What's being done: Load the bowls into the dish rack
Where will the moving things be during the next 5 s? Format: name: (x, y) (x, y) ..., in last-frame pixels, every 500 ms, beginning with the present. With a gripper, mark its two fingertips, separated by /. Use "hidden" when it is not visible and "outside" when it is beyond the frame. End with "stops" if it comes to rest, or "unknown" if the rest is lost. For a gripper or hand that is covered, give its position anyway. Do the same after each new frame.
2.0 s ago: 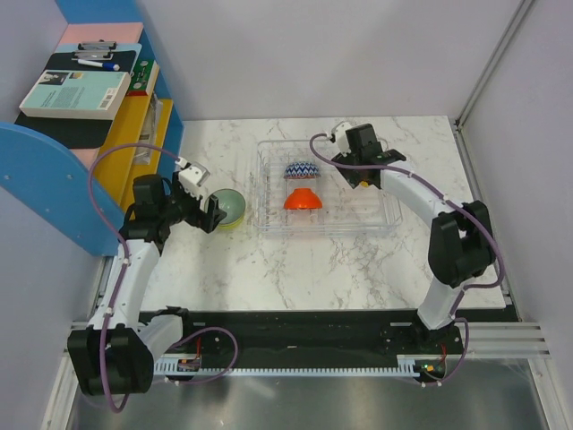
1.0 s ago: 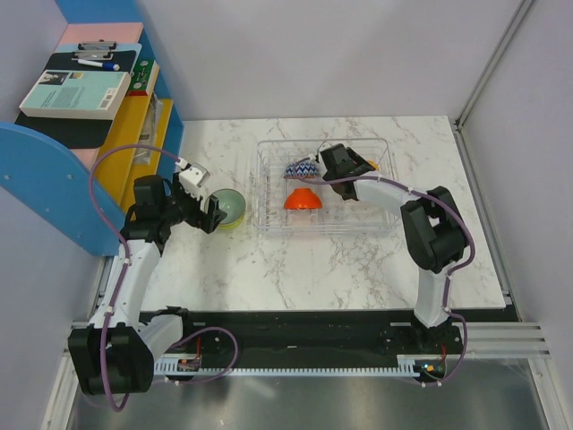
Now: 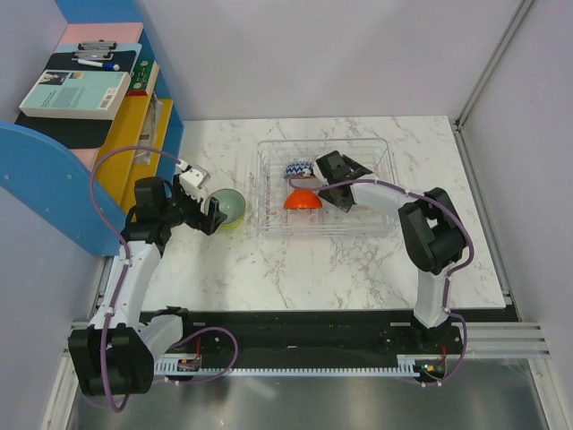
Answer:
pale green ceramic bowl: (227, 206) (227, 206) (227, 206) (227, 206) (227, 206) (228, 206) (230, 207) (232, 205) (235, 198) (263, 193) (285, 193)
robot's left gripper: (203, 199)/(226, 215) (202, 199)/(225, 214) (202, 200)/(225, 215) (195, 205)/(219, 216) (200, 198)/(217, 205) (209, 200)/(218, 204) (217, 201)/(217, 201) (218, 195)/(218, 195) (220, 184)/(220, 184) (255, 174)/(255, 174) (281, 171)/(281, 171)
robot's right gripper: (353, 200)/(367, 176) (358, 182)/(374, 159) (356, 175)/(372, 152) (347, 160)/(372, 137) (338, 173)/(361, 150) (337, 176)/(360, 152) (337, 178)/(360, 154) (335, 178)/(358, 155) (324, 181)/(346, 161) (296, 186)/(309, 172) (296, 190)/(303, 185)

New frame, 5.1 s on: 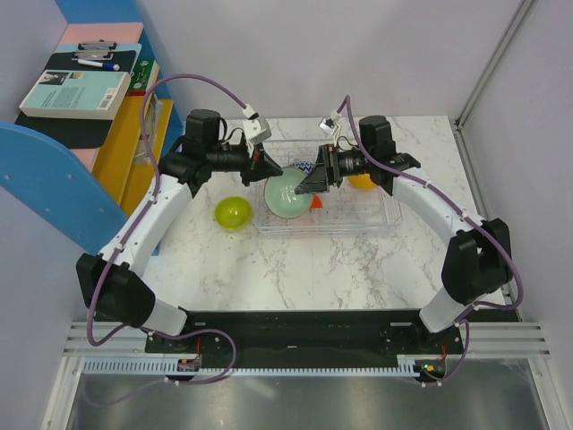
pale green ceramic bowl: (289, 193) (291, 193) (292, 193) (314, 186) (363, 182) (371, 195) (372, 202) (370, 205) (368, 205) stops
robot's left gripper: (283, 171)/(283, 171) (286, 172)/(286, 172) (286, 170)/(287, 173) (252, 146)/(265, 169) (203, 182)/(225, 194) (197, 196)/(220, 207) stops
robot's right gripper: (296, 191)/(303, 185) (298, 195)/(300, 192) (298, 194)/(299, 193) (312, 186)/(322, 184) (356, 184)/(378, 175) (363, 198)/(385, 186) (369, 204)/(388, 190) (367, 206)/(385, 190) (365, 211)/(384, 192) (358, 220)/(378, 198) (355, 221)/(375, 199)

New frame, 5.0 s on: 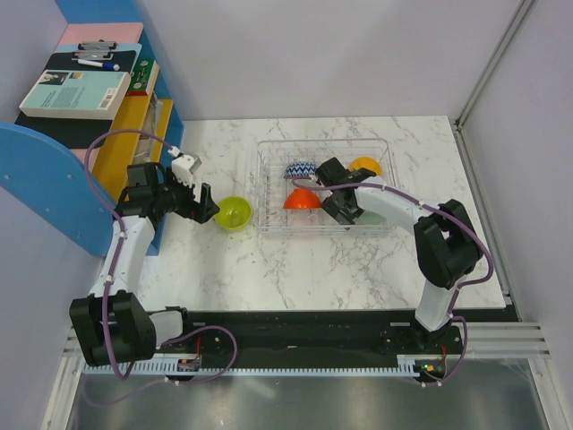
lime green bowl: (233, 212) (233, 212) (233, 212) (233, 212) (234, 213) (235, 218) (234, 217) (238, 206) (260, 193) (287, 196) (300, 205)
robot's left gripper: (195, 197)/(218, 208) (192, 200)/(215, 210) (193, 209)/(215, 217) (197, 206)/(219, 215) (217, 208)/(234, 218) (225, 208)/(225, 208) (225, 209)/(225, 209) (221, 186)/(221, 186) (258, 179)/(258, 179) (283, 178)/(283, 178) (296, 185)/(296, 185)
robot's right gripper: (354, 221)/(374, 199) (343, 197)/(366, 176) (353, 189)/(379, 174) (349, 195)/(374, 180) (348, 201)/(372, 187) (346, 213)/(370, 200) (350, 212)/(374, 198) (336, 188)/(360, 174) (312, 192)/(325, 183) (307, 198)/(313, 196) (308, 198)/(311, 197)

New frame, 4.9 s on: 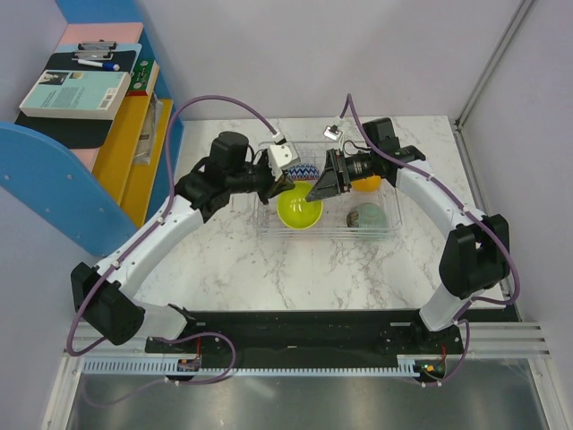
lime green bowl: (300, 205) (302, 204) (302, 205) (315, 198) (348, 186) (362, 182) (361, 178) hidden hidden hidden (337, 196)
robot's left gripper: (295, 185)/(295, 185) (297, 184)/(297, 184) (297, 181)/(298, 184) (247, 148)/(266, 172) (215, 190)/(236, 205) (213, 197)/(233, 214) (214, 199)/(234, 215) (210, 198)/(231, 213) stops
robot's right gripper: (307, 198)/(312, 196) (310, 203)/(311, 202) (311, 204)/(311, 204) (316, 200)/(323, 196) (348, 188)/(366, 177) (360, 185)/(379, 175) (352, 182)/(369, 169) (344, 189)/(358, 174) (344, 188)/(357, 173) (340, 198)/(358, 177) (337, 209)/(354, 186)

